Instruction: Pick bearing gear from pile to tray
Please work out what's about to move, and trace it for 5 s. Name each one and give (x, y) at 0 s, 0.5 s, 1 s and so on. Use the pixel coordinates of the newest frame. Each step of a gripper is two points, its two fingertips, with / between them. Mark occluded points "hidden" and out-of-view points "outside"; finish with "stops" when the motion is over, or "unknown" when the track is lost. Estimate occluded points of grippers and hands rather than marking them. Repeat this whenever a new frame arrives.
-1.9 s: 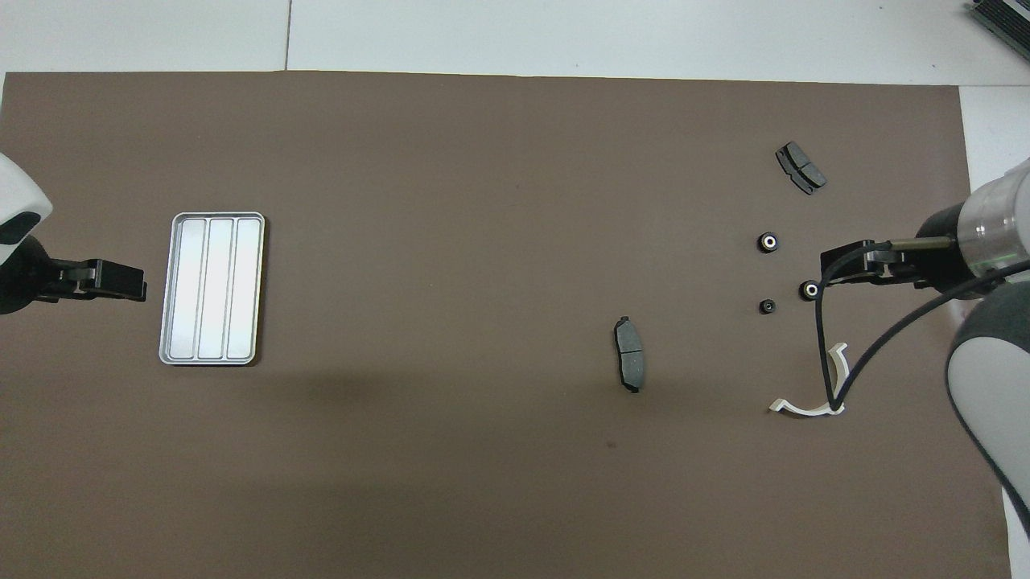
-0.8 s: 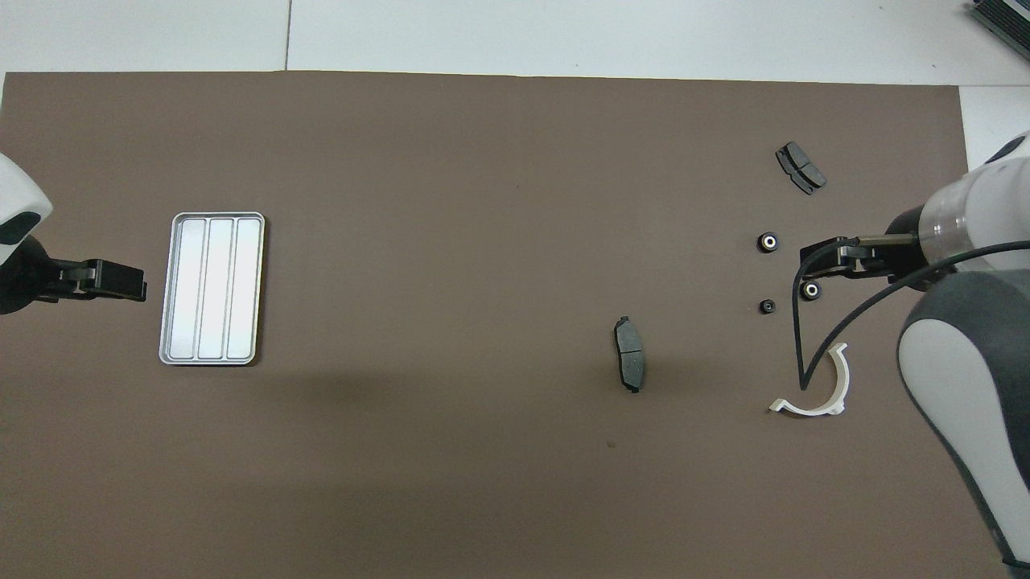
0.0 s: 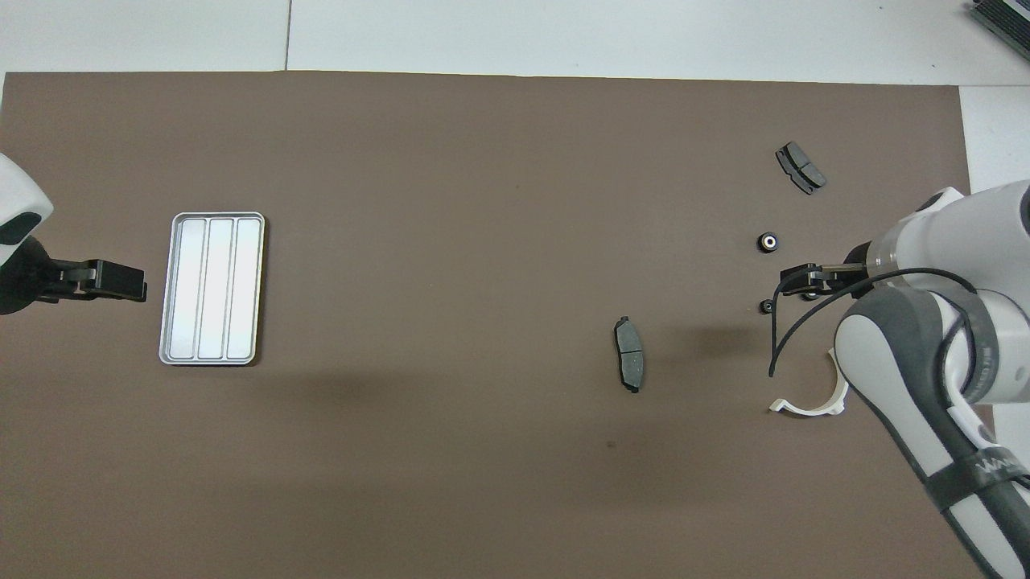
small black bearing gear: (768, 306) (768, 306) (768, 306) hidden hidden hidden hidden hidden hidden hidden (483, 294)
robot's left gripper: (132, 289)/(49, 291) (132, 289)/(49, 291) (133, 289)/(49, 292) (133, 289)/(49, 292) (133, 289)/(49, 292) (133, 289)/(49, 292) (133, 289)/(49, 292) (133, 289)/(49, 292) (133, 289)/(49, 292) (133, 290)/(50, 292) (212, 273)/(131, 277)
robot's right gripper: (851, 290)/(787, 288) (817, 286)/(760, 284) (800, 293)/(746, 291) (782, 299)/(752, 298) (762, 296)/(749, 296) (696, 276)/(683, 274) (608, 271)/(594, 267) (509, 281)/(496, 276) (491, 289)/(479, 285) (519, 288)/(473, 271) (619, 249)/(563, 235)

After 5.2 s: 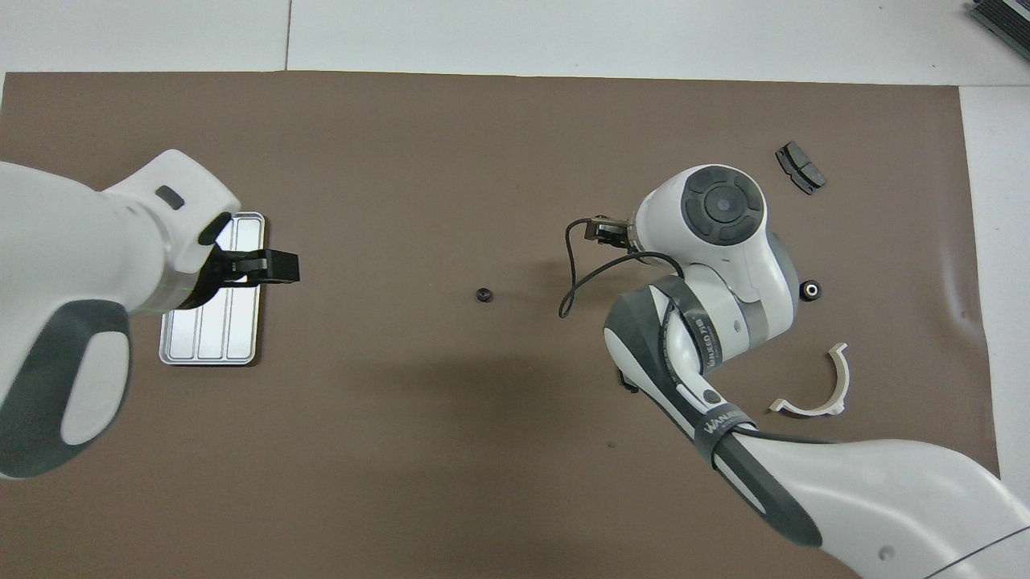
small black bearing gear: (483, 294) (483, 294) hidden hidden hidden hidden hidden hidden hidden (216, 247) (199, 279)
robot's left gripper: (282, 269)/(203, 276) (440, 280)/(370, 284) (501, 281)/(443, 286) (509, 279)/(455, 283) (505, 290)/(468, 292) (497, 291)/(474, 292) (491, 291)/(477, 292) (456, 268)/(441, 270) (332, 220)/(317, 223) (184, 254)/(169, 253) (200, 282)/(183, 281)
robot's right gripper: (661, 249)/(604, 237) (749, 256)/(691, 255) (819, 266)/(764, 270) (840, 281)/(788, 286) (823, 284)/(795, 286) (801, 271)/(781, 272) (739, 254)/(718, 252) (664, 254)/(643, 249) (573, 251)/(553, 244) (509, 278)/(489, 271) (489, 291)/(470, 285)

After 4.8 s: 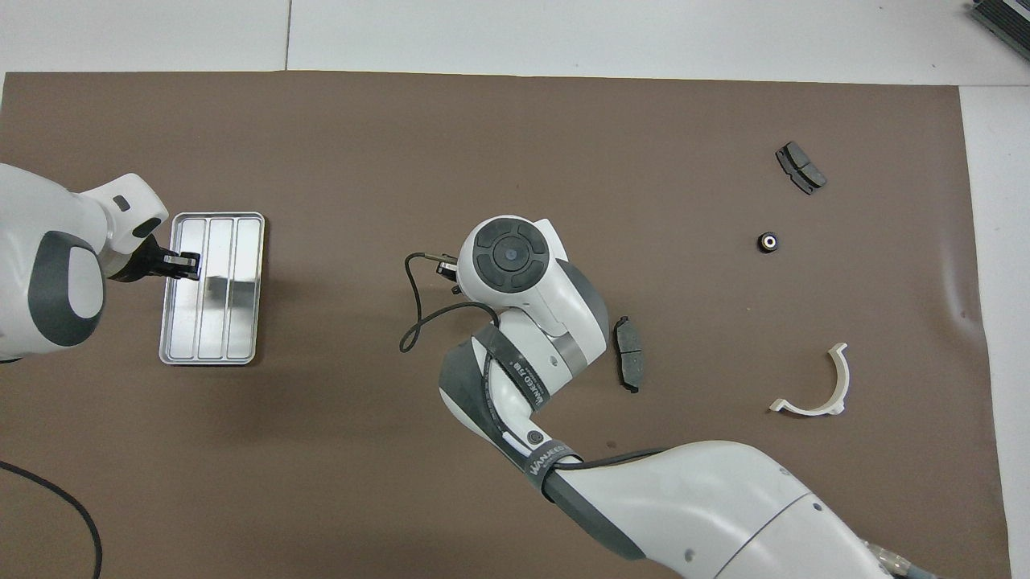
small black bearing gear: (191, 270) (206, 288) (206, 288) hidden (206, 288) (206, 288) (206, 288) (206, 288) (206, 288) hidden hidden
black bearing gear with silver centre: hidden hidden (481, 296) (481, 296) hidden hidden hidden hidden (278, 232) (217, 285) (219, 303)
robot's left gripper: (191, 269)/(175, 268) (207, 277)/(169, 275) (294, 245)/(247, 249) (464, 265)/(418, 269) (501, 290)/(462, 288) (502, 298)/(469, 296) (495, 298)/(477, 297) (448, 262)/(429, 264) (284, 230)/(264, 232) (209, 286)/(189, 284) (225, 301)/(202, 299)
robot's right gripper: (491, 288)/(471, 281) (503, 291)/(466, 279) (565, 256)/(510, 242) (680, 224)/(623, 222) (760, 215)/(705, 217) (778, 224)/(725, 225) (785, 236)/(734, 236) (771, 240)/(751, 240) (747, 229)/(727, 228) (624, 240)/(604, 234) (520, 273)/(501, 265)

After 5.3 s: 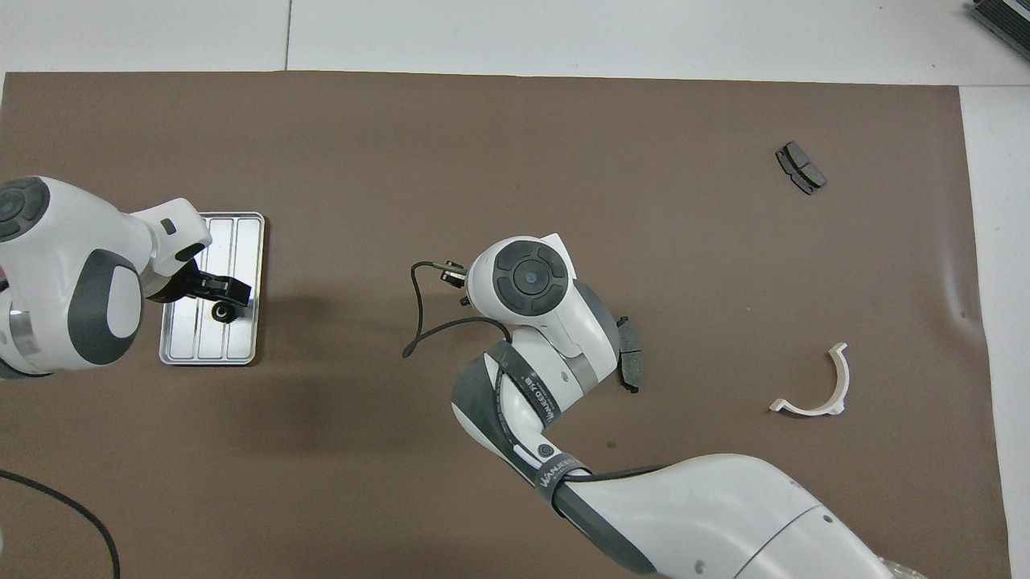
black bearing gear with silver centre: hidden hidden (484, 294) hidden hidden hidden hidden (312, 217) (240, 255) (237, 262) (237, 262)
robot's left gripper: (240, 293)/(193, 287) (340, 227)/(282, 236) (477, 249)/(421, 255) (514, 283)/(461, 283) (512, 294)/(476, 293) (502, 294)/(482, 293) (484, 281)/(463, 282) (314, 217)/(292, 221) (234, 252)/(213, 253) (255, 246)/(204, 248) (229, 255)/(163, 256)
robot's right gripper: (491, 293)/(472, 286) (531, 275)/(480, 253) (637, 232)/(578, 215) (741, 210)/(676, 198) (816, 208)/(741, 201) (854, 246)/(771, 239) (850, 277)/(768, 272) (857, 262)/(774, 264) stops

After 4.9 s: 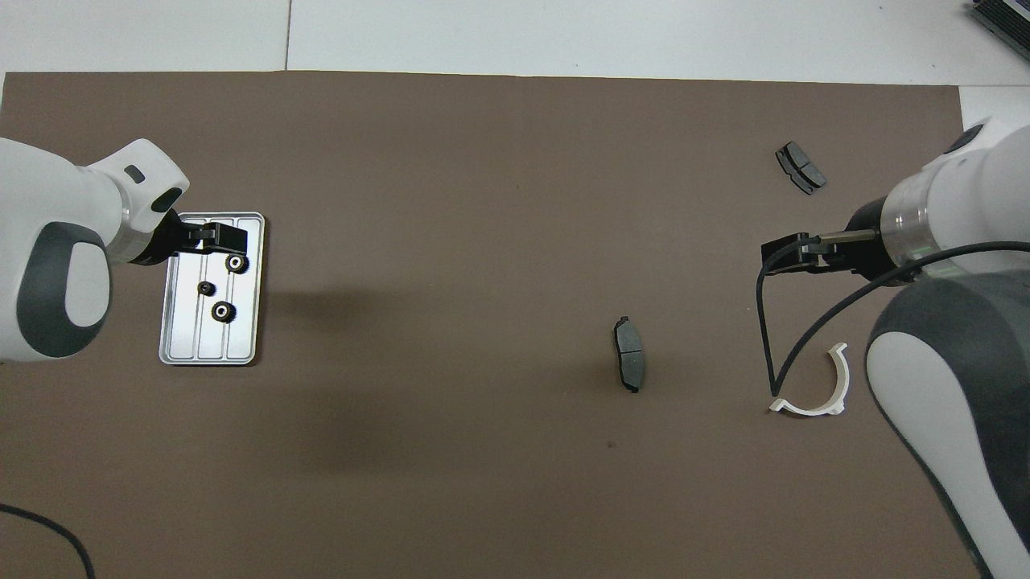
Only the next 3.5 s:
robot's left gripper: (236, 243)/(172, 245) (174, 281)/(95, 279) (115, 310)/(25, 309) (53, 314)/outside (34, 313)/outside (127, 293)/(35, 293) (151, 280)/(60, 279) (166, 290)/(79, 290)

